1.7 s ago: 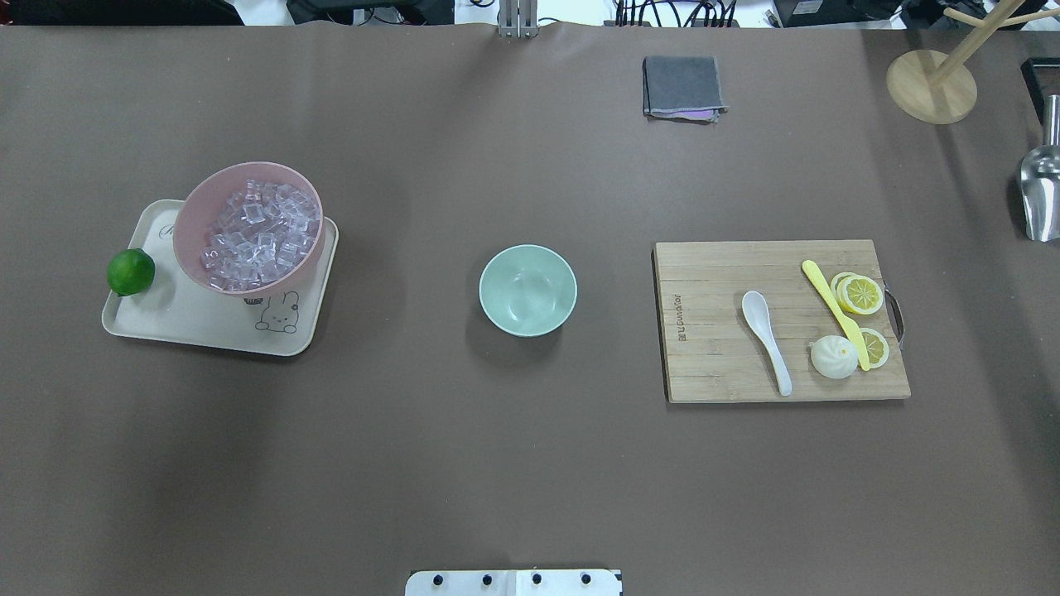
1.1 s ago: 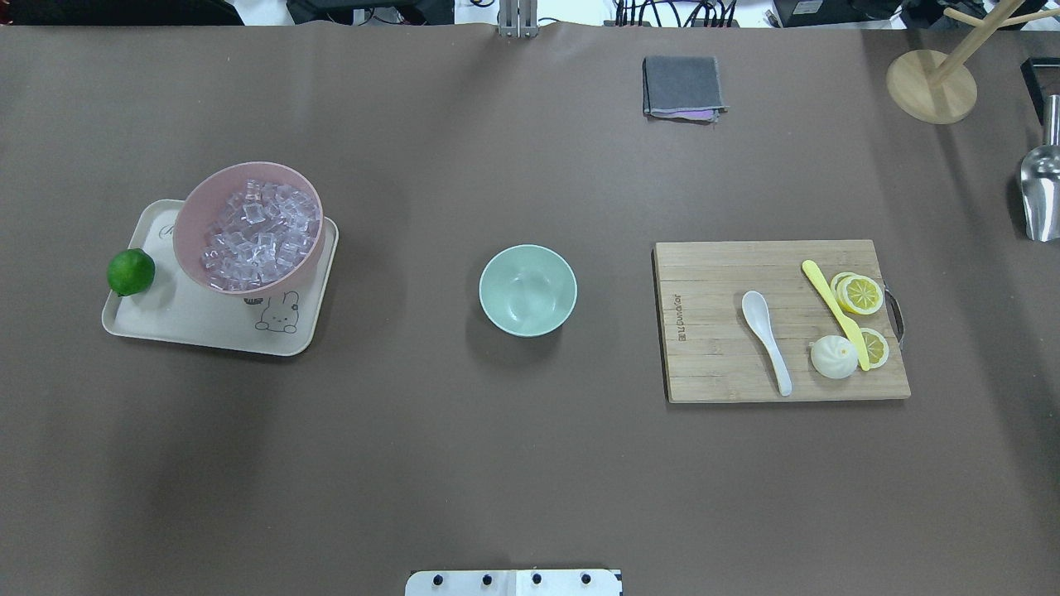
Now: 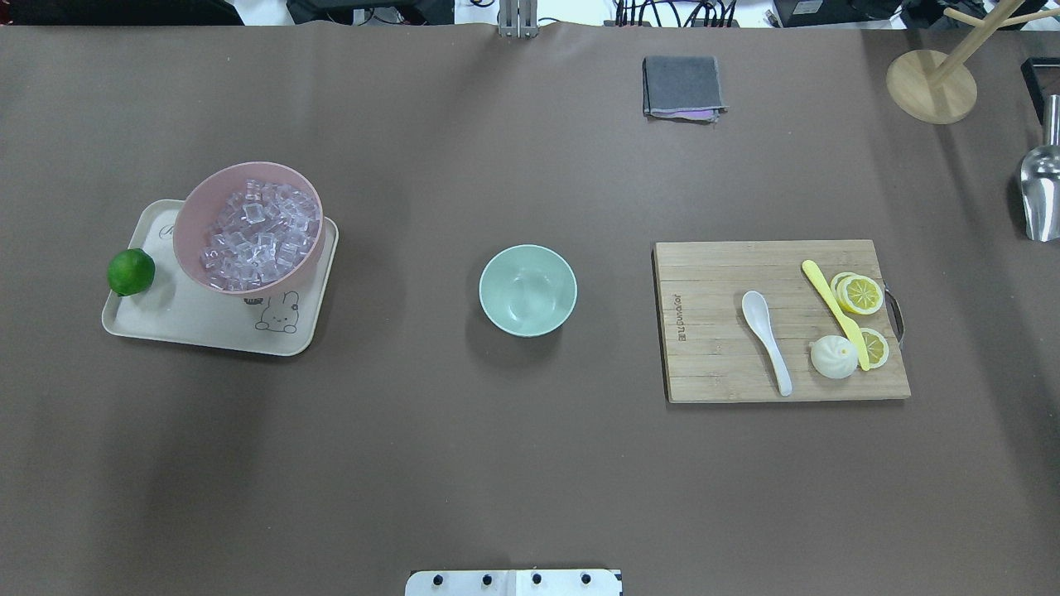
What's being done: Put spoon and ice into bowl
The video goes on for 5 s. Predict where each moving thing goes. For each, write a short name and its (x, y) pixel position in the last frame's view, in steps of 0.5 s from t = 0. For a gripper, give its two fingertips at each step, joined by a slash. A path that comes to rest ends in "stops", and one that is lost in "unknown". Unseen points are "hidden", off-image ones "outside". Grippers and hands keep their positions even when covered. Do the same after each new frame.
robot's left gripper: outside outside outside outside outside outside outside (92, 115)/(151, 122) (175, 164)/(238, 174) (207, 187)/(266, 198) (220, 189)/(271, 199)
robot's right gripper: outside outside outside outside outside outside outside outside outside (1024, 182)/outside (957, 196)/(1019, 209)

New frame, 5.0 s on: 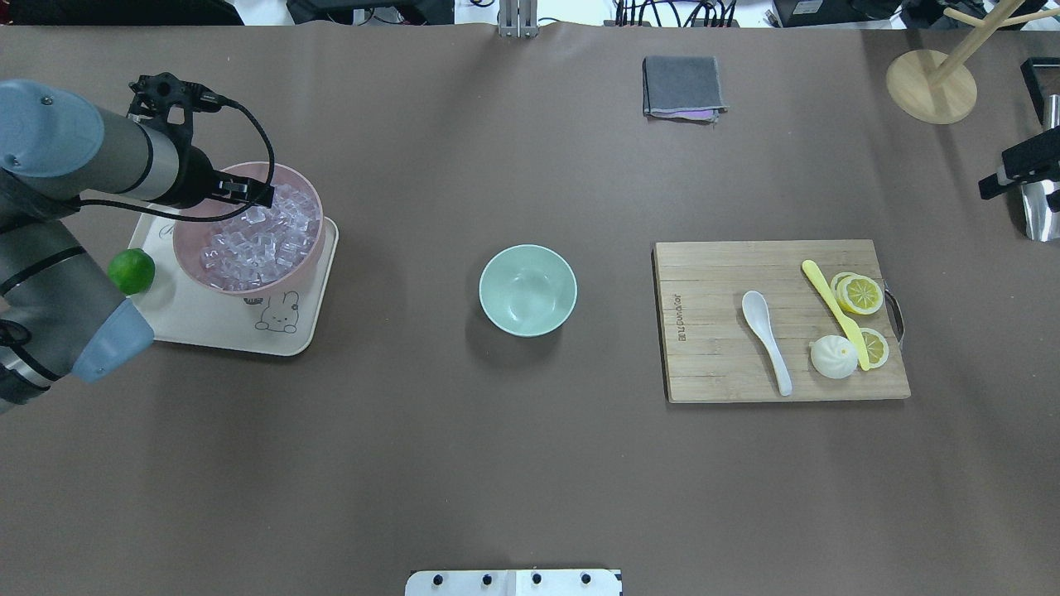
clear ice cube: (253, 212) (253, 212) (253, 212) (256, 208) (253, 187) (207, 145) (229, 121) (245, 116) (257, 113) (260, 113) (268, 116)
robot's left gripper: (220, 189)/(271, 199) (227, 194)/(269, 202) (237, 202)/(268, 208) (247, 205)/(264, 208) (244, 182)/(259, 185) (198, 137)/(214, 138) (220, 114)/(236, 114) (245, 104)/(261, 102) (250, 104)/(266, 103) stops
robot's right gripper: (957, 196)/(1019, 209) (909, 210)/(971, 221) (889, 218)/(950, 226) (875, 224)/(936, 230) (860, 234)/(922, 238) (812, 257)/(876, 256) (759, 302)/(819, 296) (754, 332)/(800, 324) (747, 346)/(789, 338) (747, 351)/(785, 344) (746, 355)/(778, 349)

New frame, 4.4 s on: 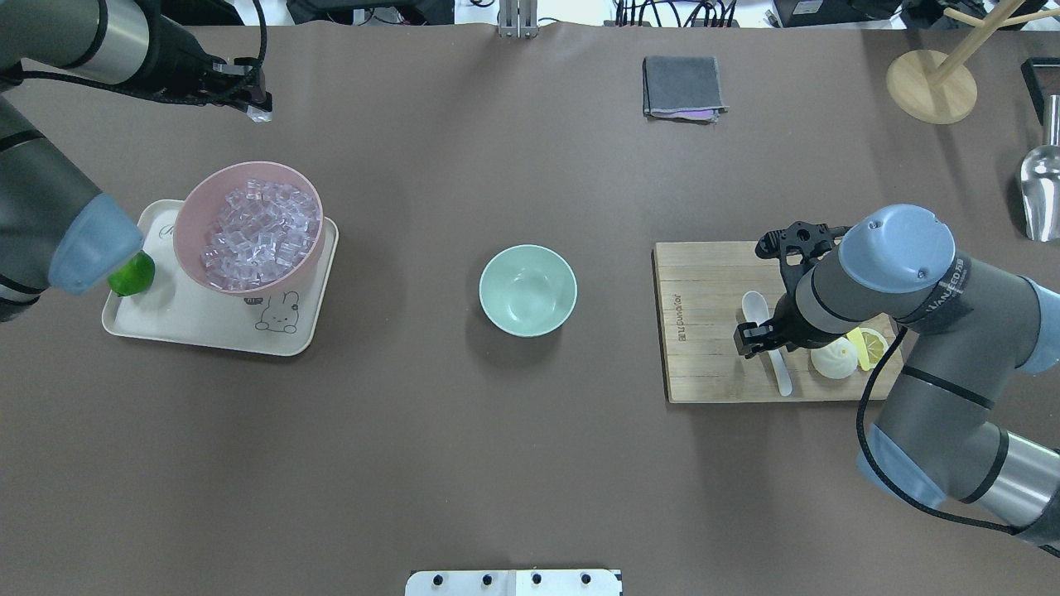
clear ice cube: (258, 113) (267, 115) (276, 118) (351, 161) (454, 220) (543, 269) (556, 267) (543, 291) (530, 315) (524, 314) (520, 311)
white spoon: (765, 334) (761, 332) (757, 330) (734, 313) (703, 290) (675, 271) (656, 280) (620, 288) (585, 296) (540, 306) (542, 308)
robot's left gripper: (251, 103)/(268, 103) (253, 103)/(270, 102) (263, 106)/(280, 105) (330, 135)/(347, 134) (481, 231)/(497, 229) (514, 266)/(530, 264) (527, 251)/(547, 249) (430, 157)/(494, 160) (171, 32)/(236, 50) outside/(86, 12) (16, 4)/(76, 24)
robot's right gripper: (747, 350)/(785, 343) (745, 355)/(780, 349) (754, 348)/(759, 347) (744, 318)/(749, 317) (705, 288)/(710, 288) (672, 284)/(677, 284) (651, 292)/(656, 292) (622, 307)/(627, 307) (557, 306)/(562, 306) (542, 309)/(546, 309) (524, 302)/(569, 304)

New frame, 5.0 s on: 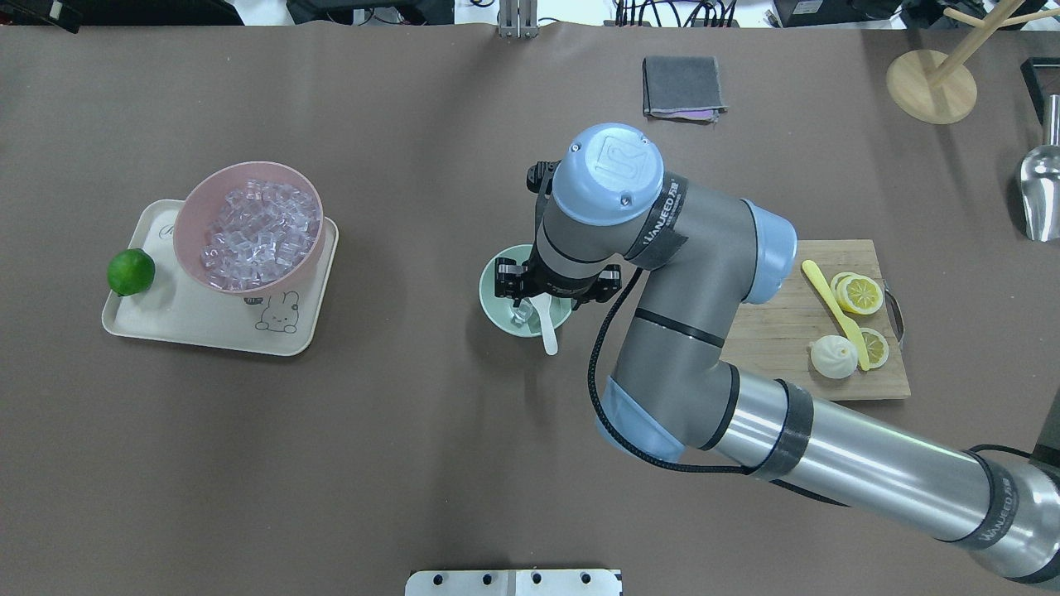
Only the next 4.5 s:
robot's left gripper: (16, 4)/(76, 24) outside/(34, 87) outside outside outside outside outside outside stops
robot's right gripper: (524, 302)/(569, 304) (624, 221)/(693, 217) (795, 145)/(858, 140) (998, 185)/(1058, 174) outside outside outside outside stops

